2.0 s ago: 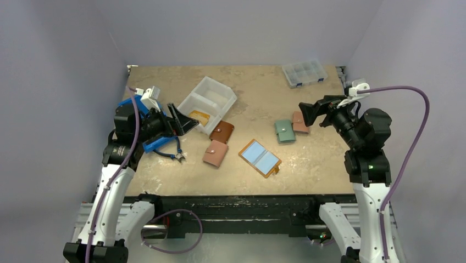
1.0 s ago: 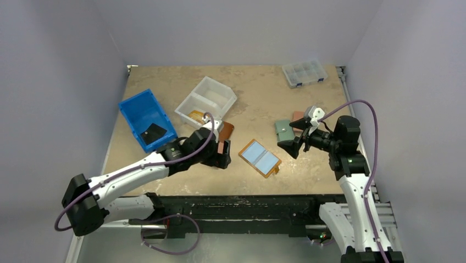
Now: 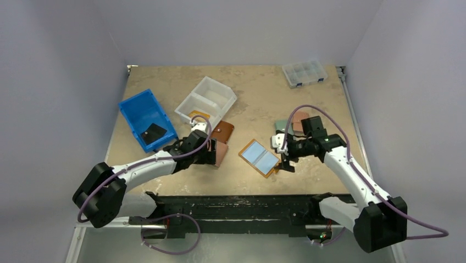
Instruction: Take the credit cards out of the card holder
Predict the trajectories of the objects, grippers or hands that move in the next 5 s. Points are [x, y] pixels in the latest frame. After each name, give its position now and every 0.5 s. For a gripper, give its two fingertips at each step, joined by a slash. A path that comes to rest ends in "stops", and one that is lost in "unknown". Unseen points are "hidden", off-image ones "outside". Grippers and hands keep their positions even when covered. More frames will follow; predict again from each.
orange card holder with blue sleeves: [260, 158] [259, 158] [254, 152] [252, 125] [272, 85] stops
pink leather card holder: [216, 153] [216, 153] [216, 153] [216, 153] [216, 153] [216, 153] [236, 163] [243, 166] [243, 167] [243, 170] [242, 173]
left gripper: [215, 164]/[216, 140] [215, 162]/[215, 138] [214, 162]/[213, 137] [212, 163]/[211, 139] [214, 163]/[213, 139] [215, 157]/[214, 141] [232, 165]/[227, 146] [236, 162]/[226, 143] [233, 166]/[226, 145] [239, 170]/[237, 148] [253, 172]/[255, 157]
right gripper: [293, 171]/[276, 167] [292, 173]/[277, 172] [281, 160]/[273, 160] [268, 115]/[262, 113] [281, 115]/[262, 106] [278, 129]/[260, 122] [278, 145]/[260, 143] [270, 157]/[254, 158] [261, 156]/[249, 160] [257, 157]/[248, 161] [254, 158]/[248, 161]

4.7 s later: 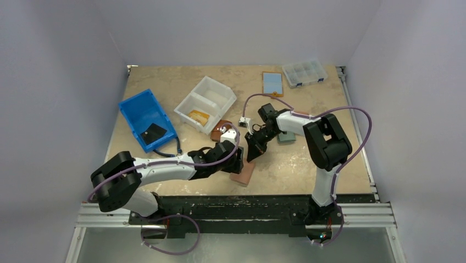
pink leather card holder: [242, 171] [242, 173] hidden hidden hidden [243, 172] [244, 171] [245, 169] [244, 163] [247, 159] [244, 156]
left gripper: [241, 171]/[242, 150] [258, 173]/[260, 161] [260, 174]/[262, 163] [259, 175]/[261, 164] [252, 176]/[254, 166] [231, 170]/[231, 164] [234, 167]/[233, 163] [236, 161]/[235, 158] [238, 154]/[236, 151] [239, 146]/[238, 143] [230, 146]/[228, 143]
right gripper: [255, 158]/[248, 161] [254, 158]/[248, 161] [254, 158]/[248, 161] [254, 158]/[248, 162] [254, 159]/[248, 162] [257, 157]/[248, 161] [268, 154]/[252, 158] [278, 158]/[259, 160] [283, 159]/[263, 161] [284, 159]/[264, 161] [285, 162]/[265, 164]

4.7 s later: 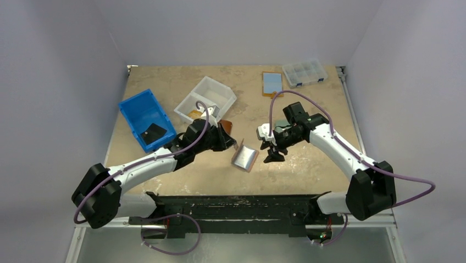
left gripper: [237, 144]/[235, 141] [226, 147]/[224, 144] [215, 157]/[214, 154] [208, 161]/[208, 157] [208, 153]/[199, 141] [227, 155]/[213, 138] [239, 163]/[230, 145] [235, 166]/[230, 146] [236, 167]/[231, 148] stops
right gripper: [284, 160]/[264, 162] [285, 163]/[265, 165] [285, 164]/[266, 167] [285, 164]/[265, 167] [285, 164]/[265, 166] [282, 158]/[262, 160] [278, 150]/[261, 152] [277, 149]/[260, 150] [272, 153]/[255, 157] [263, 157]/[249, 162] [259, 156]/[246, 161]

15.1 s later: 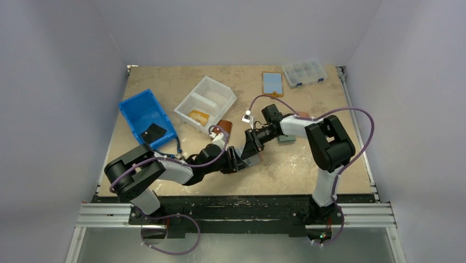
right gripper: [254, 153]/[242, 159] [256, 152]/[243, 158] [260, 148]/[247, 153] [262, 148]/[249, 152] [262, 149]/[249, 154] [260, 150]/[247, 155] [262, 148]/[248, 153] [262, 148]/[249, 152] [260, 149]/[248, 153] [257, 150]/[245, 155] [255, 152]/[243, 156]

